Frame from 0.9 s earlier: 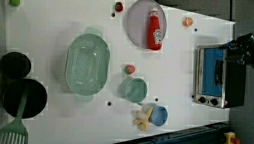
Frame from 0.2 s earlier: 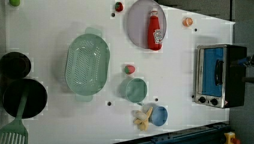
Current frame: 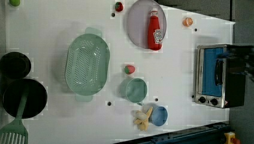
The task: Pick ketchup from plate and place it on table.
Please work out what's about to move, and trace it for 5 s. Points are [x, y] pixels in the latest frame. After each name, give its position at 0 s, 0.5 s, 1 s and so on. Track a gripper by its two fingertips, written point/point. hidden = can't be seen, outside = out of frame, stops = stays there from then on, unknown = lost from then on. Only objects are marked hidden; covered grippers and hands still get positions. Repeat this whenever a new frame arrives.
red ketchup bottle: [155, 31] [155, 31] [155, 31] [155, 31] [154, 30] [153, 26] [155, 25] [158, 28] [176, 35] [195, 42] [204, 50]
black robot gripper: [217, 56]/[229, 72] [179, 55]/[193, 62] [168, 49]/[182, 53] [159, 43]/[171, 46] [150, 41]/[161, 43] [148, 37]/[158, 39] [149, 35]/[159, 37] [153, 38]/[163, 40] [170, 44]/[182, 47] [188, 50]/[200, 55] [196, 58]/[209, 63]

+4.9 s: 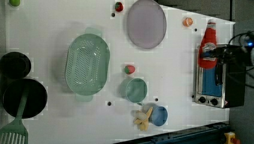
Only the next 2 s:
red ketchup bottle: [208, 47] [189, 59] [170, 69] [165, 68] [163, 68]
black robot gripper: [201, 55]/[214, 61] [182, 66]/[193, 70] [165, 75]/[175, 78] [166, 70]/[177, 76] [188, 56]/[200, 65]

